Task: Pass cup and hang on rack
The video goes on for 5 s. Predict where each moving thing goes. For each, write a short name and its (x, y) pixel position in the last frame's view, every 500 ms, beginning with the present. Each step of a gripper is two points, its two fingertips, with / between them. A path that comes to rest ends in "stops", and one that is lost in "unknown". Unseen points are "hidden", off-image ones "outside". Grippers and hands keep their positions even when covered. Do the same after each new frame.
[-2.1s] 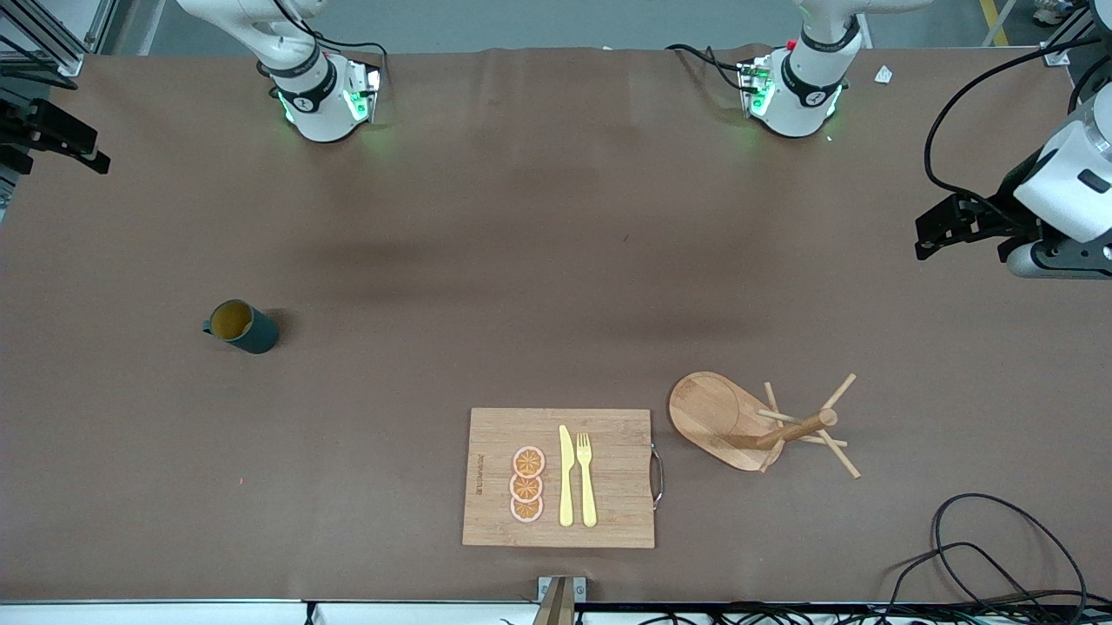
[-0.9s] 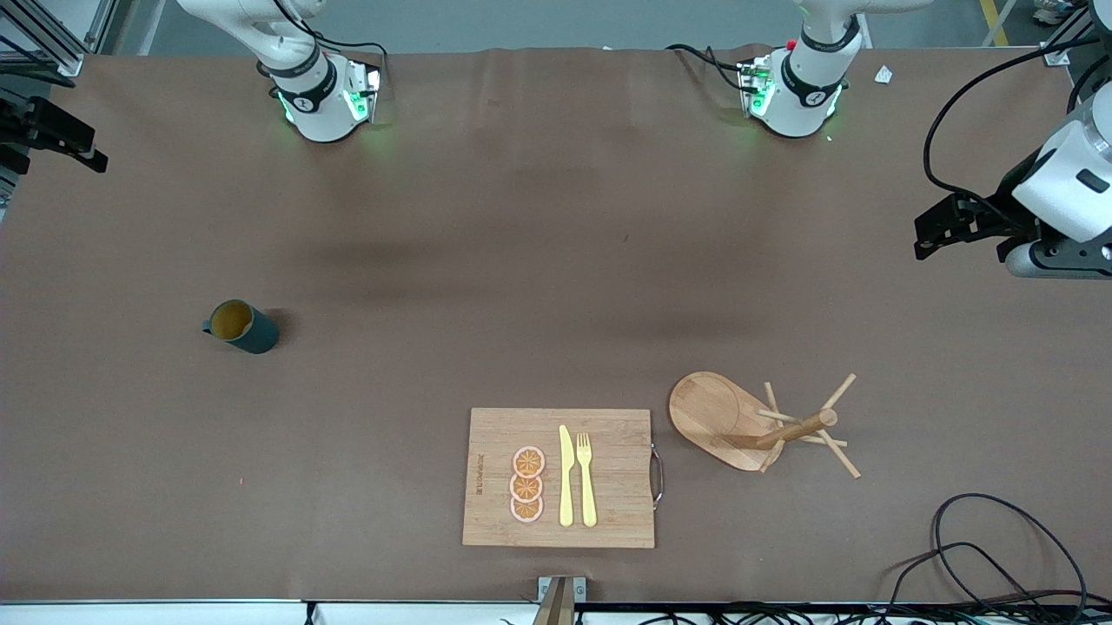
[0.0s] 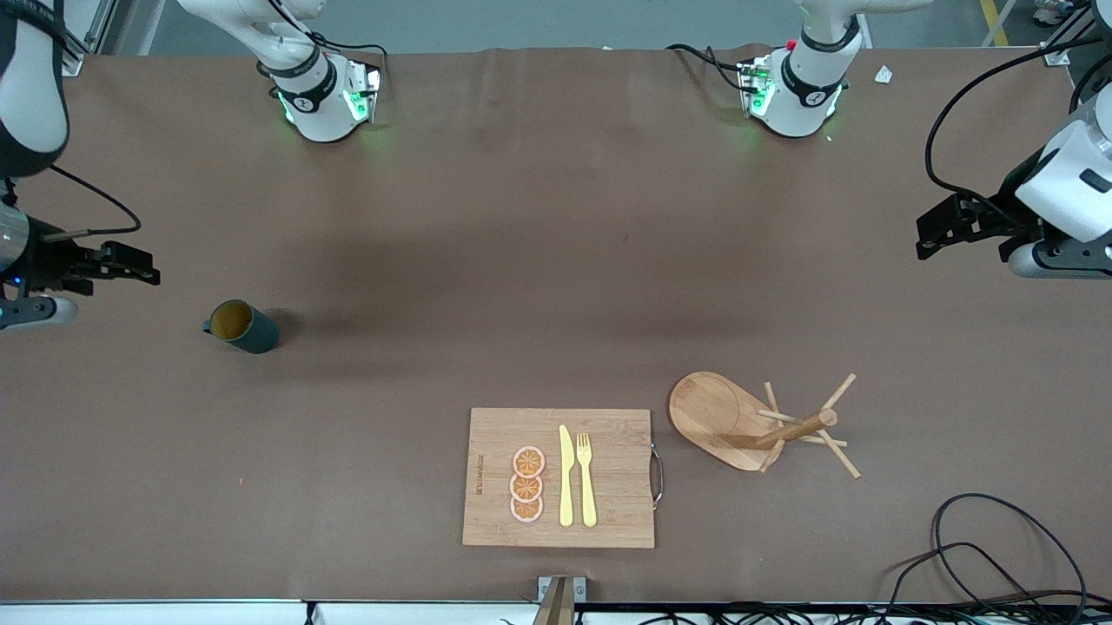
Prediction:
dark teal cup with yellow interior: (242, 326) (242, 326) (242, 326) (244, 325) (254, 319) (301, 308) (404, 297) (475, 298) (522, 299) (548, 297) (559, 292)
robot's left gripper: (922, 254)/(998, 256) (922, 254)/(998, 256) (922, 254)/(998, 256) (922, 254)/(998, 256) (922, 254)/(998, 256) (923, 254)/(999, 256) (928, 255)/(1003, 256) (923, 260)/(998, 261) (923, 261)/(997, 262) (905, 264)/(976, 264) (821, 256)/(889, 242)
robot's right gripper: (93, 290)/(155, 279) (149, 330)/(197, 303) (189, 345)/(228, 314) (212, 346)/(237, 324) (227, 331)/(229, 329) (265, 319)/(267, 318) (376, 302)/(379, 301) (458, 295)/(461, 295) (501, 303)/(504, 303) (529, 300)/(531, 300) (540, 288)/(544, 288)

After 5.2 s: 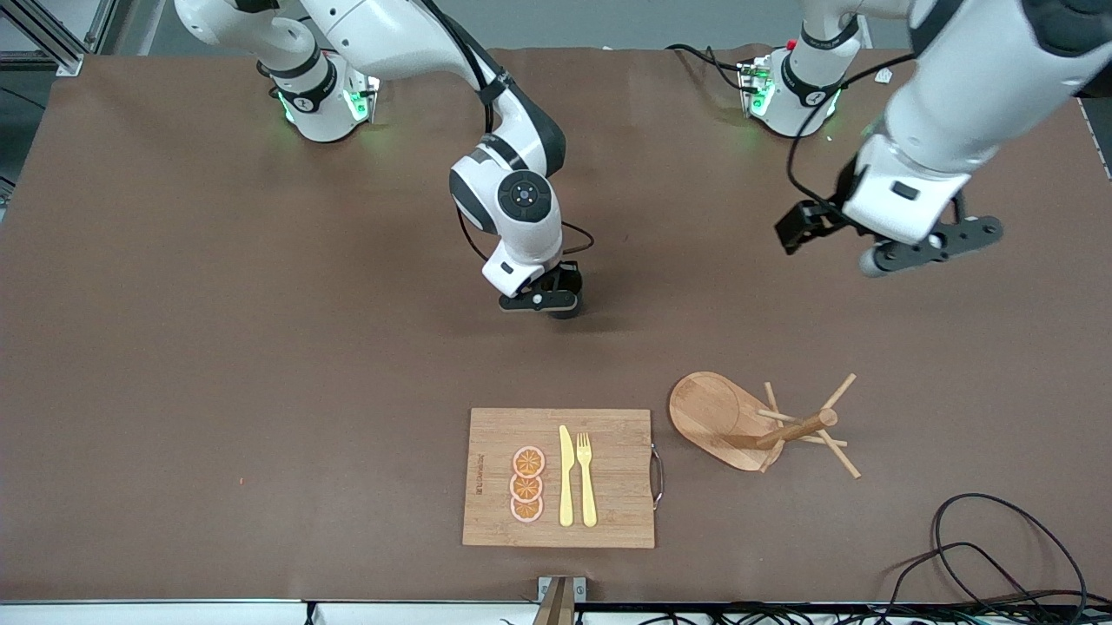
robot's left gripper: (788, 248)/(853, 230) (712, 228)/(773, 203) (661, 223)/(720, 196) (598, 217)/(653, 188) (544, 238)/(590, 209) (521, 260)/(559, 233) (521, 271)/(557, 246) (527, 285)/(562, 261) (533, 284)/(553, 270) (538, 281)/(546, 276) (535, 287)/(543, 281)
robot's right gripper: (535, 289)/(549, 288) (514, 283)/(560, 280) (401, 295)/(455, 295) (257, 313)/(314, 310) (118, 298)/(181, 297) (91, 289)/(156, 290) (74, 280)/(141, 281) (79, 263)/(146, 264) (52, 229)/(122, 231) (44, 208)/(115, 210) (44, 187)/(115, 188)

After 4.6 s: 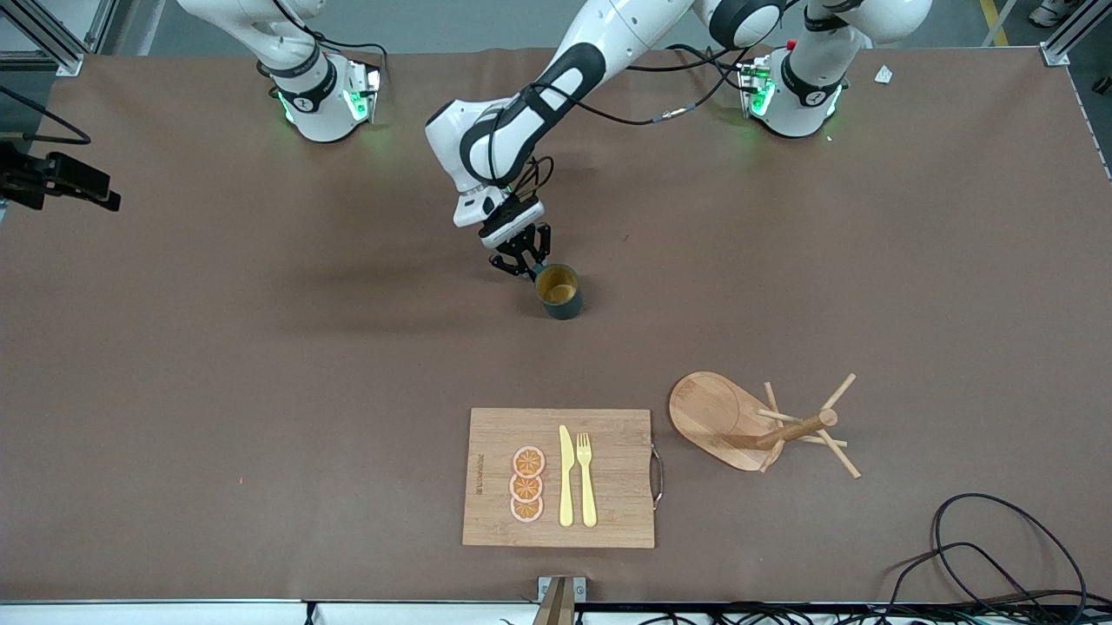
dark teal cup with yellow interior: (558, 292) (564, 296) (571, 303) (582, 316) (626, 333) (676, 351) (710, 366) (738, 379) (758, 386) (761, 411) (760, 424)
robot's left gripper: (537, 282)/(545, 276) (535, 288)/(543, 281) (533, 285)/(540, 277) (546, 295)/(553, 285) (592, 330)/(597, 319) (661, 337)/(664, 326) (717, 348)/(719, 337) (753, 367)/(754, 356) (767, 374)/(767, 363) (786, 379)/(786, 369) (793, 389)/(790, 361)
robot's right gripper: (44, 202)/(115, 204) (42, 185)/(114, 187) (40, 185)/(111, 185) (27, 175)/(99, 177) (29, 175)/(102, 175) (29, 173)/(101, 172) stops

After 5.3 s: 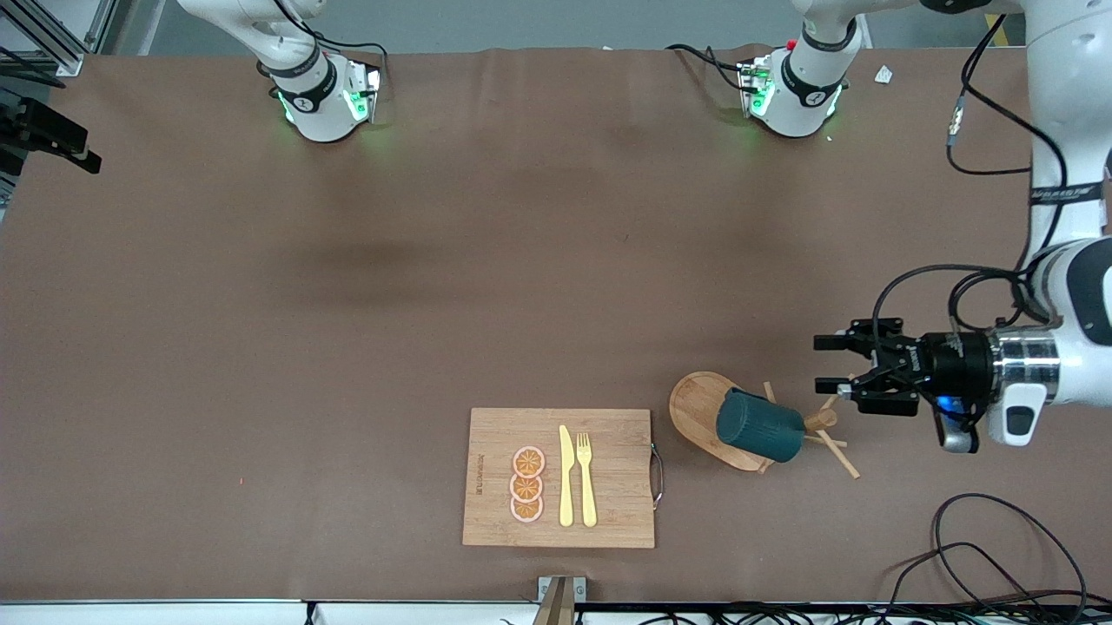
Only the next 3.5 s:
robot's left gripper: (815, 384)/(813, 345) (839, 337)/(865, 304) (861, 295)/(922, 280) (898, 246)/(970, 241) (904, 233)/(977, 229) (902, 235)/(976, 231) (937, 246)/(1010, 242) (936, 260)/(1010, 259)

